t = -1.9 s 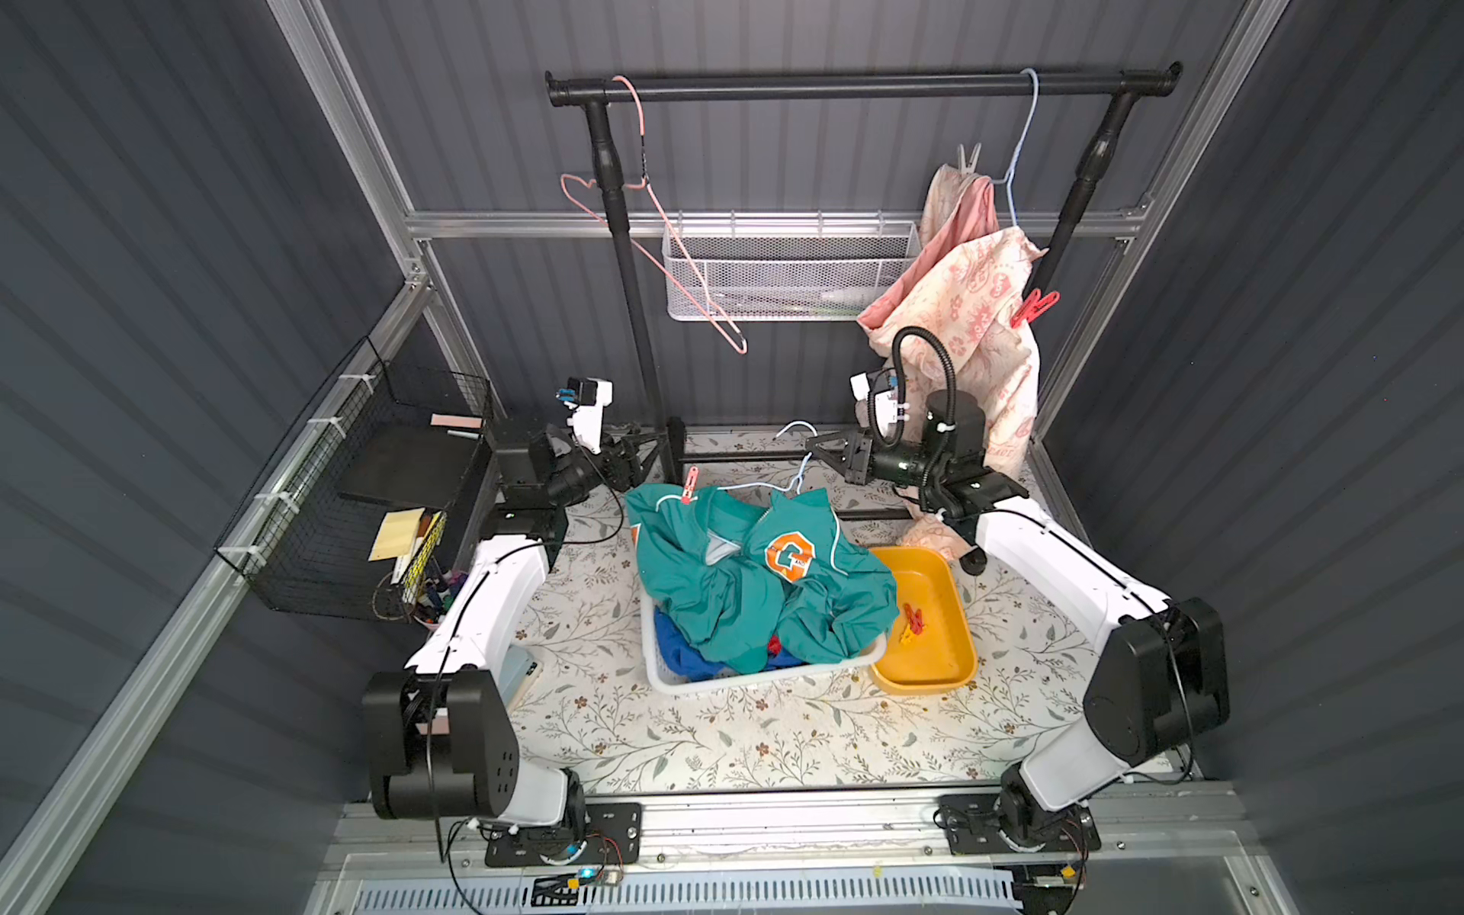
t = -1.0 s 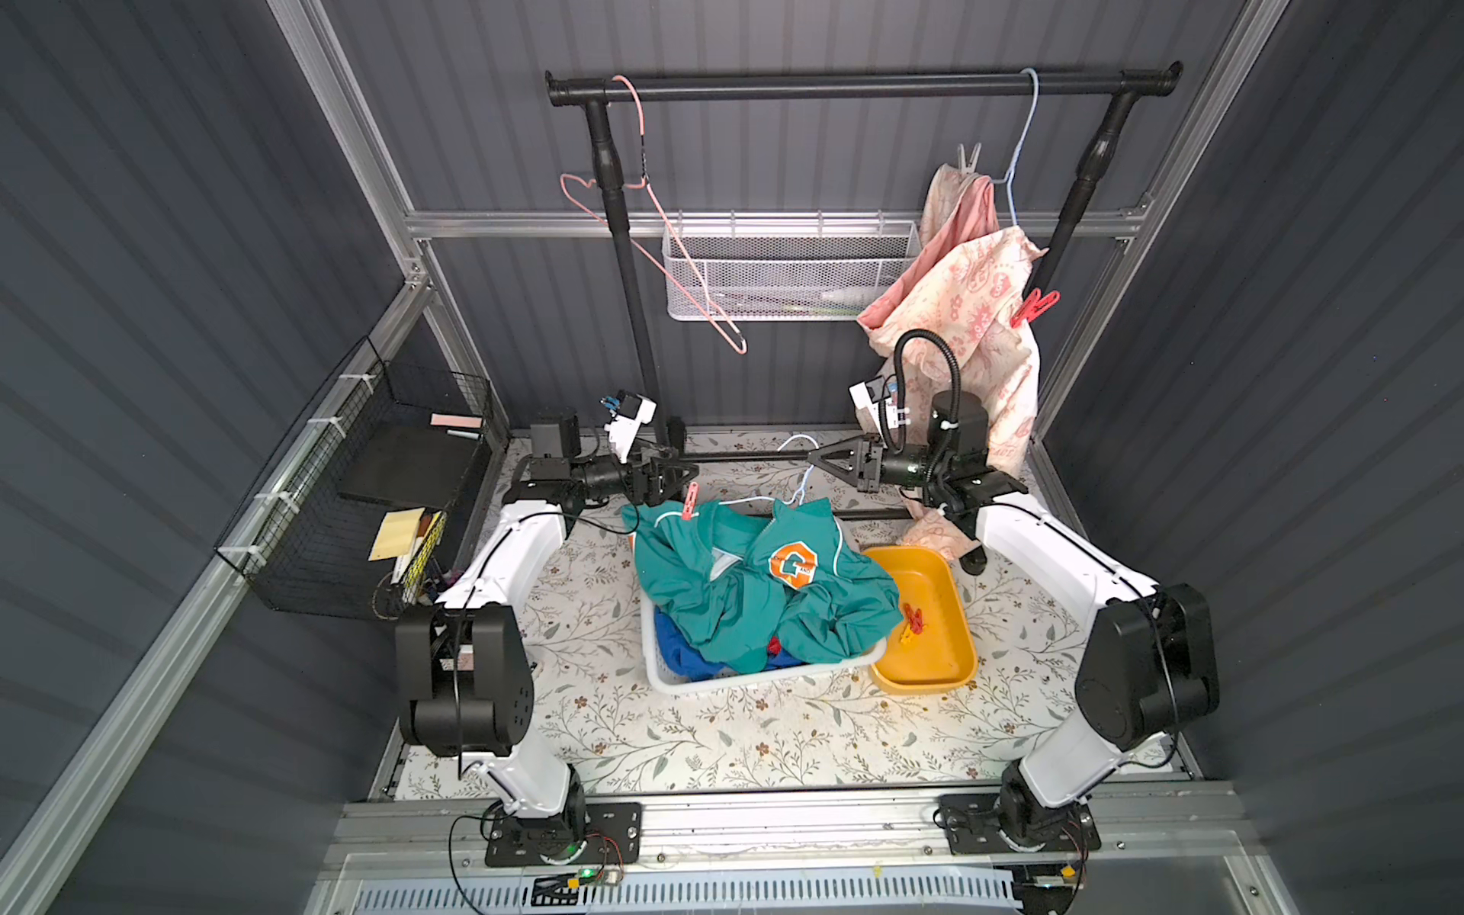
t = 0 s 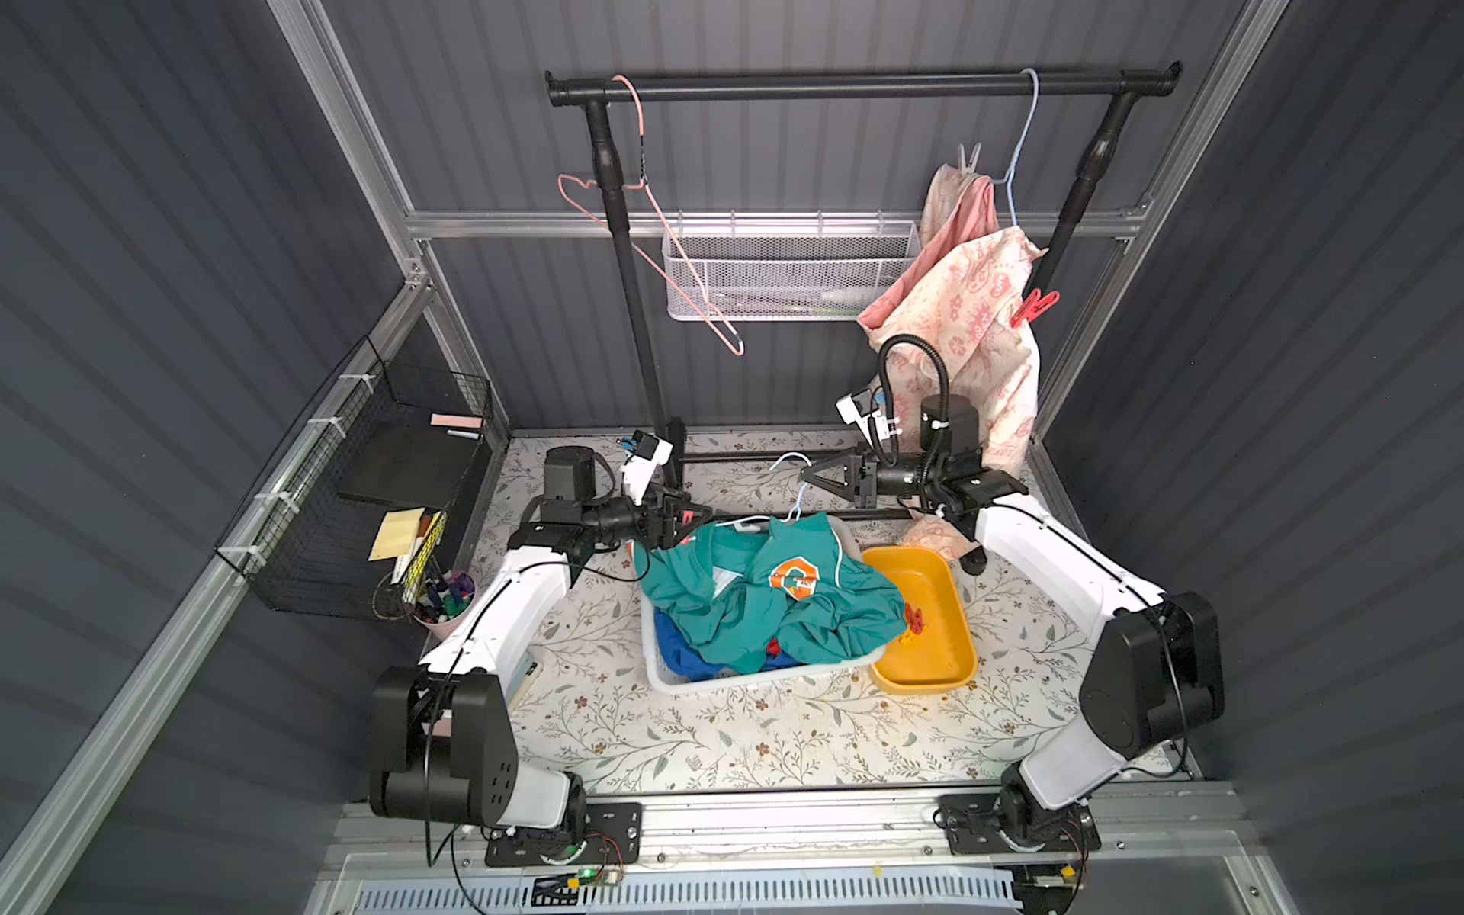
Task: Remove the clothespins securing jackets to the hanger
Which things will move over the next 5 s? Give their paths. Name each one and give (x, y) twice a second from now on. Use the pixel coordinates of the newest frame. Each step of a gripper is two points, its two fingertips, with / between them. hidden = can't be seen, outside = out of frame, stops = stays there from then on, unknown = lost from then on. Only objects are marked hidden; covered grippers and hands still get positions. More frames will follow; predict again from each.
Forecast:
red clothespin: (686, 524) (686, 529) (687, 532) (688, 536) (686, 537) (680, 540) (689, 519) (698, 485) (684, 503) (673, 531) (668, 536)
light blue wire hanger: (771, 531) (771, 531) (771, 533) (771, 536) (771, 537) (767, 542) (771, 528) (775, 501) (762, 522) (746, 547) (732, 569)
robot's left gripper: (688, 495)/(708, 511) (693, 504)/(708, 515) (695, 507)/(706, 514) (703, 516)/(707, 519) (701, 513)/(710, 517) (662, 453)/(691, 462) (653, 464)/(681, 464) (660, 447)/(690, 445) (664, 449)/(694, 446) (658, 504)/(687, 497) (662, 544)/(685, 527)
robot's right gripper: (801, 476)/(802, 475) (801, 478)/(802, 477) (800, 481)/(801, 479) (799, 483)/(799, 482) (797, 483)/(798, 482) (789, 487)/(791, 485) (792, 476)/(794, 473) (792, 448)/(795, 446) (774, 472)/(776, 470) (750, 511)/(752, 508) (723, 549)/(726, 545)

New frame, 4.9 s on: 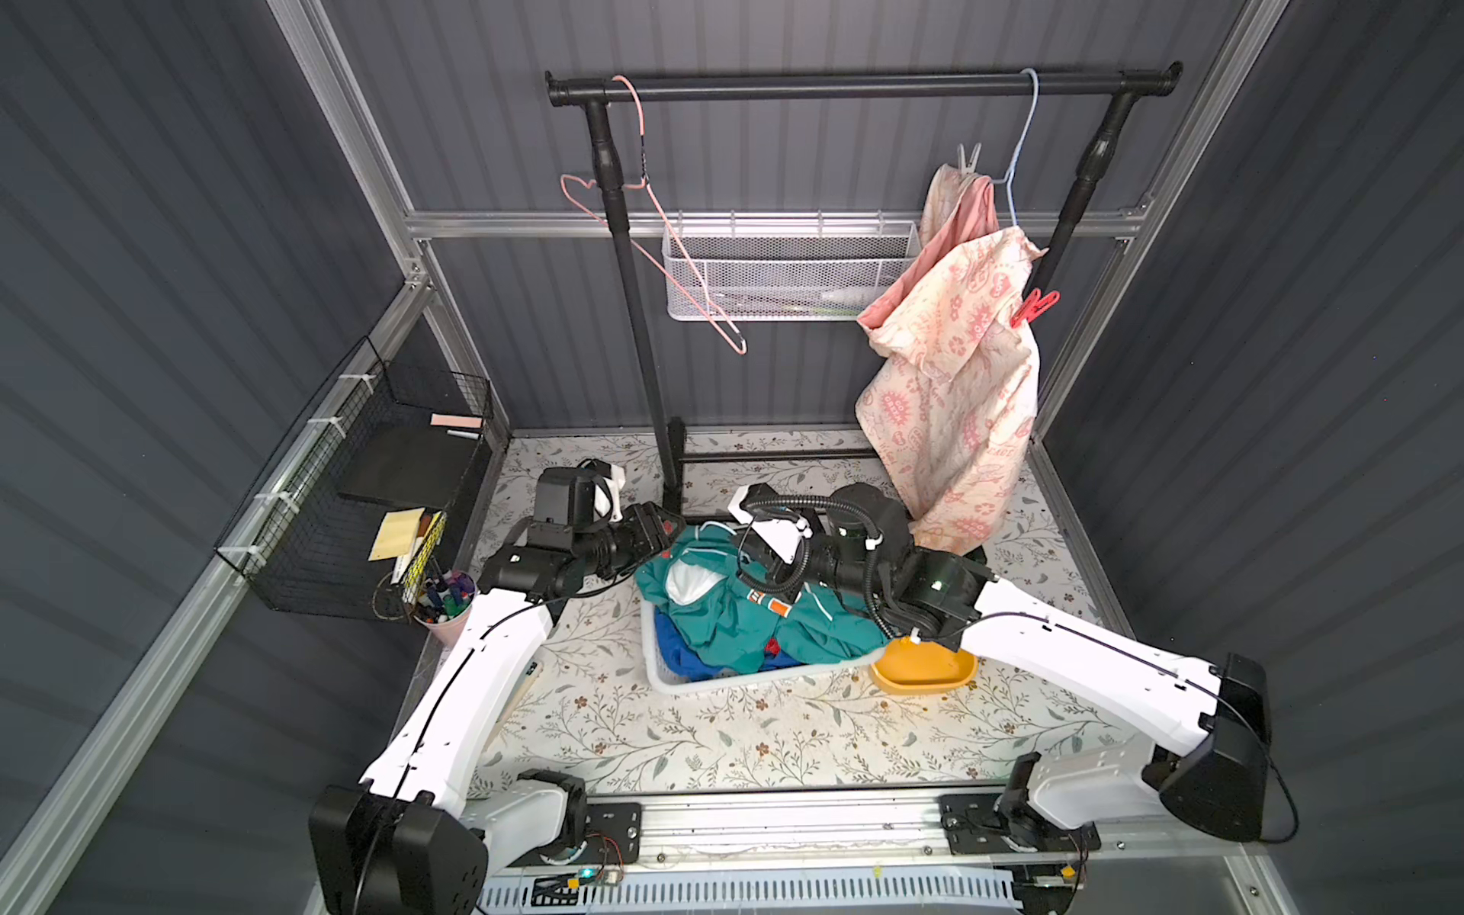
red clothespin: (670, 533) (661, 549) (653, 562) (650, 569) (648, 573) stops
light blue wire hanger: (734, 565) (725, 583) (719, 595) (716, 603) (714, 608) (711, 613) (711, 615) (709, 620) stops
robot's left gripper: (659, 536)/(684, 521) (663, 555)/(685, 535) (639, 564)/(659, 541) (643, 566)/(660, 546) (647, 572)/(658, 558) (645, 575)/(654, 565) (639, 588)/(666, 549) (646, 574)/(662, 546) (649, 585)/(661, 561) stops
robot's right gripper: (730, 540)/(732, 536) (708, 585)/(709, 581) (702, 606)/(704, 601) (700, 617)/(701, 613) (697, 623)/(698, 619) (694, 630)/(695, 625) (690, 632)/(692, 628) (687, 638)/(688, 634) (686, 643)/(686, 639) stops

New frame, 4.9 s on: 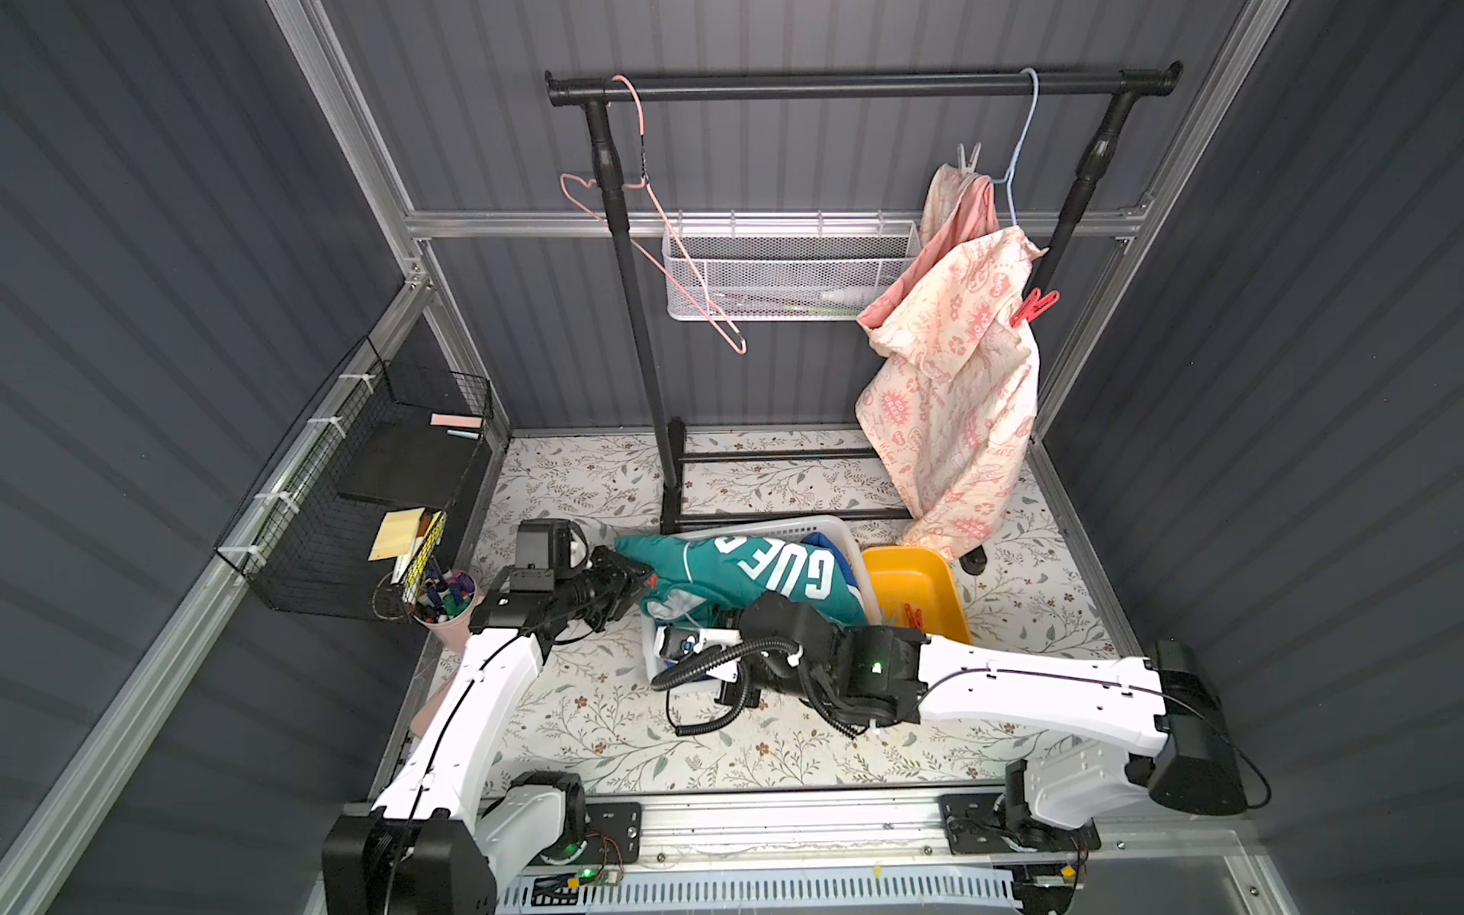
red clothespin: (647, 581) (646, 580) (645, 579) (646, 581) (647, 582) (648, 583) (649, 582) (650, 581) (644, 567) (629, 533) (674, 486)
light blue wire hanger: (707, 627) (707, 627) (707, 627) (706, 630) (705, 632) (705, 634) (705, 634) (705, 634) (709, 625) (721, 604) (752, 554)
robot's left gripper: (644, 581)/(652, 566) (645, 599)/(653, 585) (639, 573)/(654, 543) (640, 581)/(656, 551) (643, 583)/(656, 563) (646, 590)/(654, 575) (647, 588)/(653, 579) (648, 589)/(652, 581) (647, 589)/(650, 583) (629, 549)/(633, 542) (647, 493)/(653, 491)
robot's right gripper: (684, 651)/(685, 647) (684, 653)/(685, 649) (684, 653)/(684, 649) (680, 655)/(681, 650) (679, 660)/(680, 656) (678, 665)/(679, 661) (677, 667)/(677, 662) (677, 666)/(678, 662) (678, 663)/(679, 658) (693, 624)/(695, 620) (761, 507)/(763, 505)

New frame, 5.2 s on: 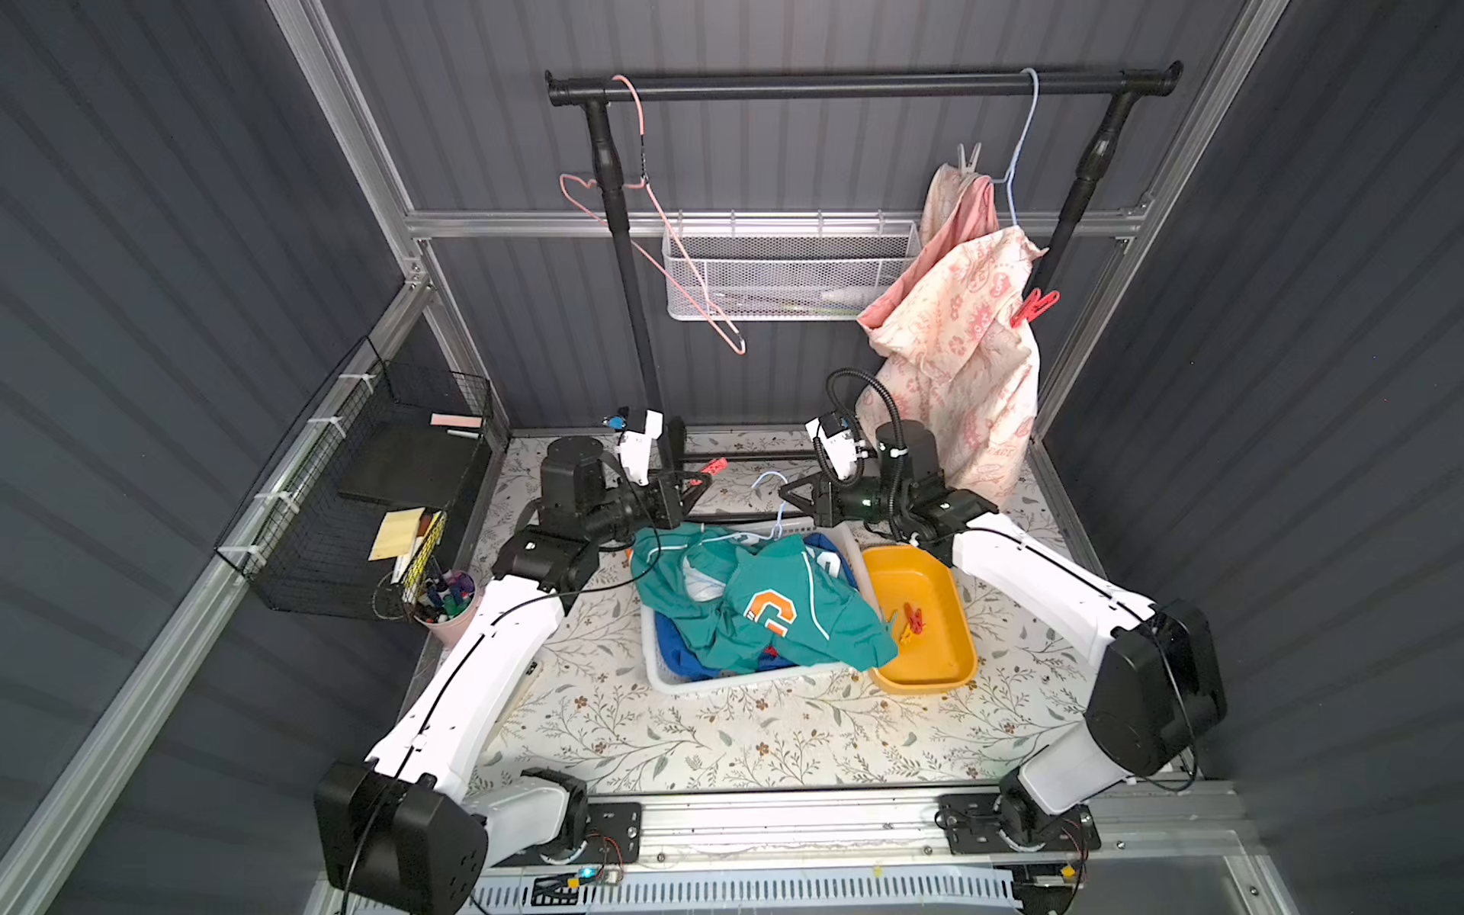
red clothespin: (714, 467) (760, 462) (795, 466) (828, 474) (870, 494) (901, 547) (925, 636) stops
robot's left gripper: (701, 477)/(706, 477) (749, 469)/(754, 472) (802, 470)/(810, 475) (808, 472)/(816, 476) (781, 463)/(840, 492) (732, 469)/(797, 494) (739, 476)/(802, 499) (708, 473)/(771, 489) (686, 478)/(750, 489) (687, 479)/(751, 491) (659, 486)/(727, 496)
robot's right gripper: (778, 495)/(780, 494) (793, 485)/(821, 486) (808, 453)/(829, 472) (808, 454)/(814, 464) (822, 465)/(825, 469) (907, 572)/(913, 576) (916, 595)/(946, 618) (836, 495)/(873, 506) (772, 489)/(809, 496) (773, 502)/(785, 504) (770, 475)/(773, 475)

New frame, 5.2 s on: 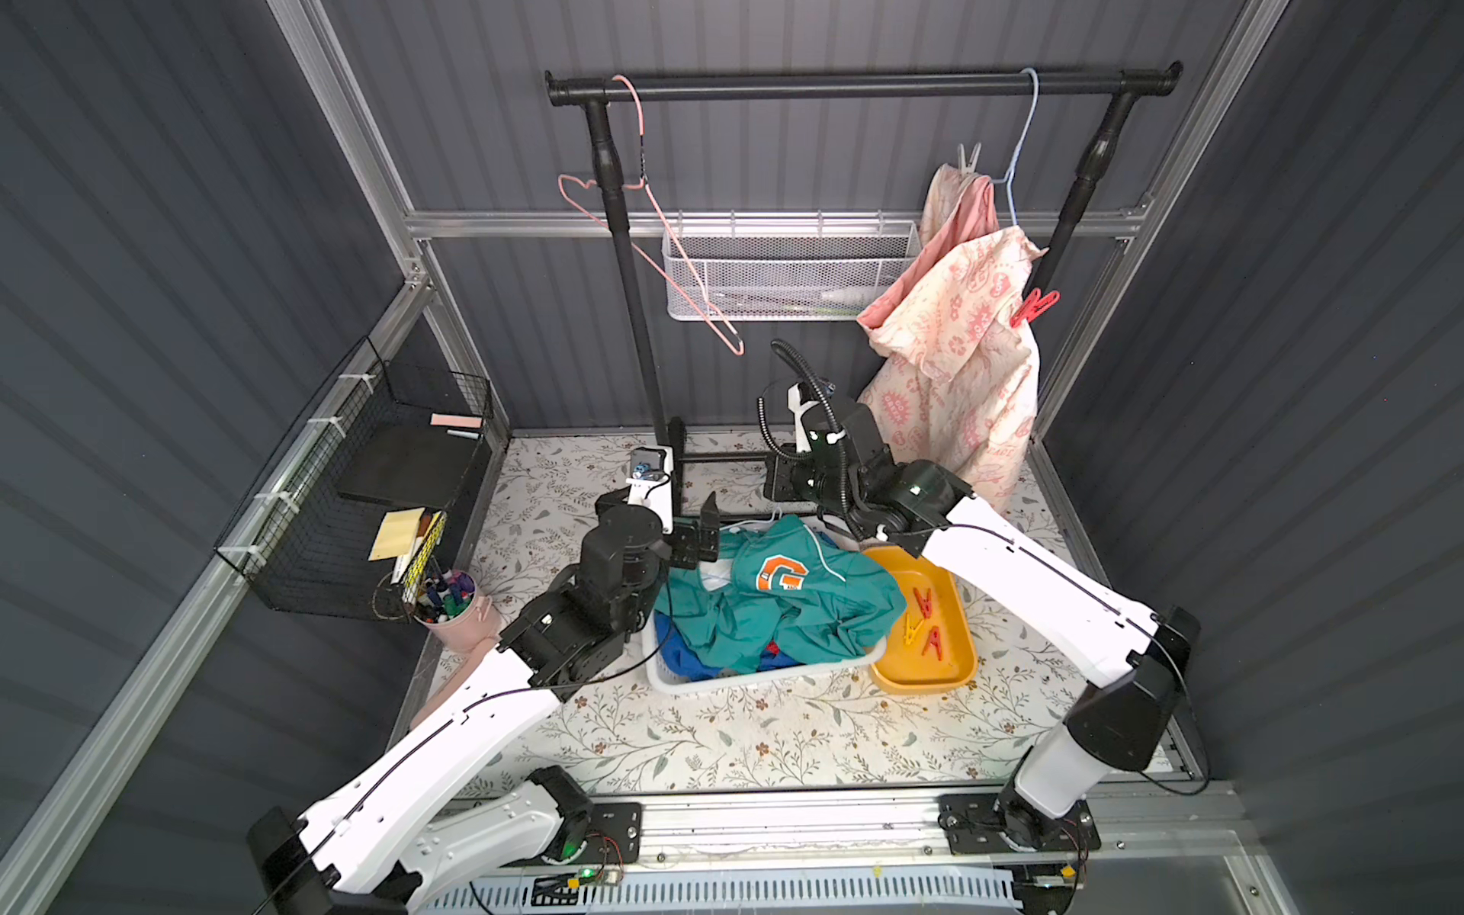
teal jacket: (769, 595) (769, 595) (769, 595) (769, 595) (770, 594) (775, 589) (780, 583) (780, 583) (769, 578) (762, 574) (764, 566)
light blue wire hanger: (764, 531) (764, 531) (764, 531) (764, 531) (765, 528) (767, 515) (768, 497) (767, 498) (766, 501) (764, 499) (770, 482)
robot's left gripper: (644, 486)/(714, 495) (635, 491)/(706, 498) (650, 496)/(717, 504) (655, 499)/(721, 508) (654, 498)/(721, 508) (648, 489)/(716, 499) (654, 495)/(703, 503) (662, 501)/(675, 503) (635, 478)/(636, 478) (633, 481)/(634, 481) (589, 473)/(651, 474)
robot's right gripper: (767, 460)/(769, 460) (753, 476)/(786, 477) (757, 495)/(785, 498) (763, 500)/(783, 502) (769, 501)/(773, 502) (763, 471)/(768, 471) (765, 452)/(770, 452) (768, 454)/(772, 454) (780, 469)/(785, 468) (812, 472)/(817, 472) (830, 450)/(833, 451)

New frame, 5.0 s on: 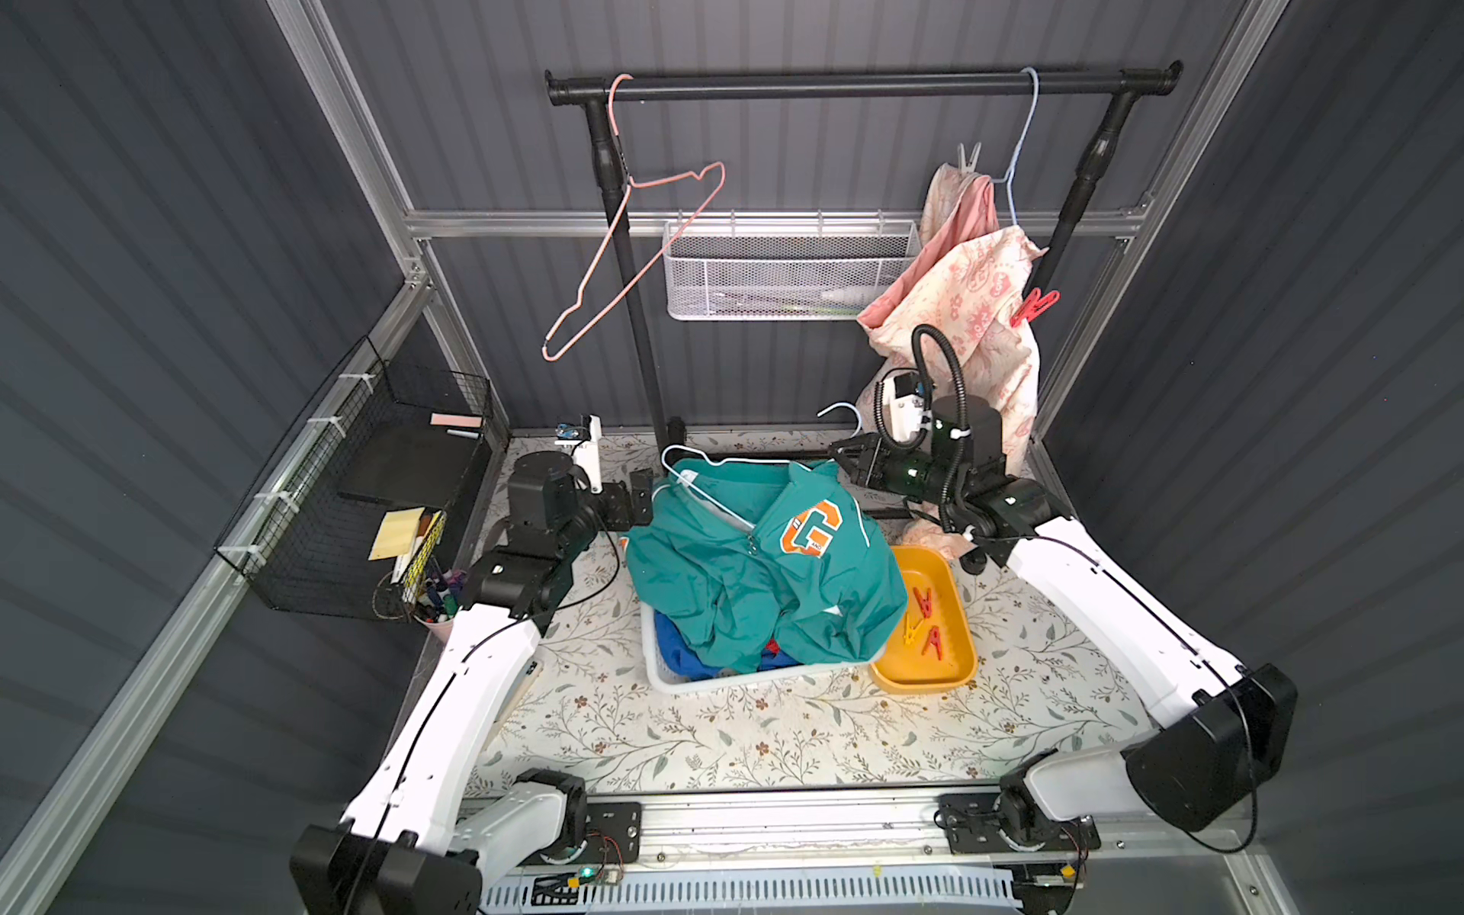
light blue wire hanger: (771, 480) (768, 476) (744, 432) (711, 366) (748, 368) (766, 366) (773, 362) (825, 354) (912, 297) (928, 217) (817, 201)
robot's left gripper: (589, 470)/(651, 473) (647, 438)/(688, 457) (676, 449)/(678, 450) (627, 390)/(628, 391) (648, 379)/(649, 379) (660, 382)/(661, 383) (659, 376)/(660, 376) (630, 372)/(685, 395) (621, 378)/(682, 411) (632, 398)/(688, 427) (635, 407)/(691, 436)
robot's right gripper: (830, 448)/(833, 449) (825, 441)/(827, 441) (816, 442)/(825, 444) (823, 443)/(844, 449) (874, 425)/(882, 446) (876, 419)/(876, 433) (882, 420)/(881, 421) (969, 390)/(968, 390) (1077, 391)/(1079, 391) (1070, 241)/(1073, 241) (900, 239)/(903, 238)

